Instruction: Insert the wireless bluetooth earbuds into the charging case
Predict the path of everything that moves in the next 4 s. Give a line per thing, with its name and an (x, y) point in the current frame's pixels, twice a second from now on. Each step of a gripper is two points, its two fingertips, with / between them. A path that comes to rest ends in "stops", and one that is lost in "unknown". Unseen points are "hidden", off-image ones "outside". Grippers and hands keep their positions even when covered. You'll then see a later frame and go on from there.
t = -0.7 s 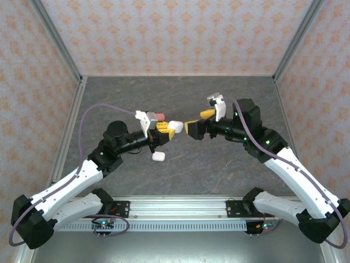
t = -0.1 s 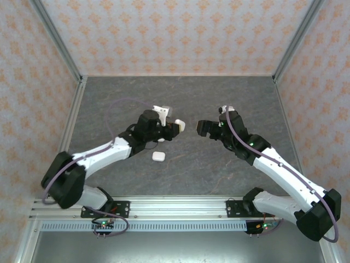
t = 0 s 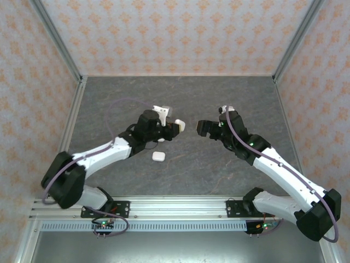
white earbud charging case: (179, 125) (183, 131) (185, 134) stops
robot's left gripper: (177, 126)/(179, 126) (183, 131)/(185, 131) (184, 135)/(186, 135) (182, 136)/(188, 135) (177, 132)/(186, 130) (145, 109)/(161, 109) (98, 121)/(118, 117) (98, 127)/(118, 125) (107, 125)/(126, 125)
robot's right gripper: (201, 124)/(221, 126) (203, 126)/(222, 128) (203, 126)/(223, 129) (203, 127)/(223, 129) (214, 122)/(234, 125) (241, 117)/(261, 125) (242, 127)/(261, 134) (239, 117)/(257, 122) (237, 119)/(256, 123)

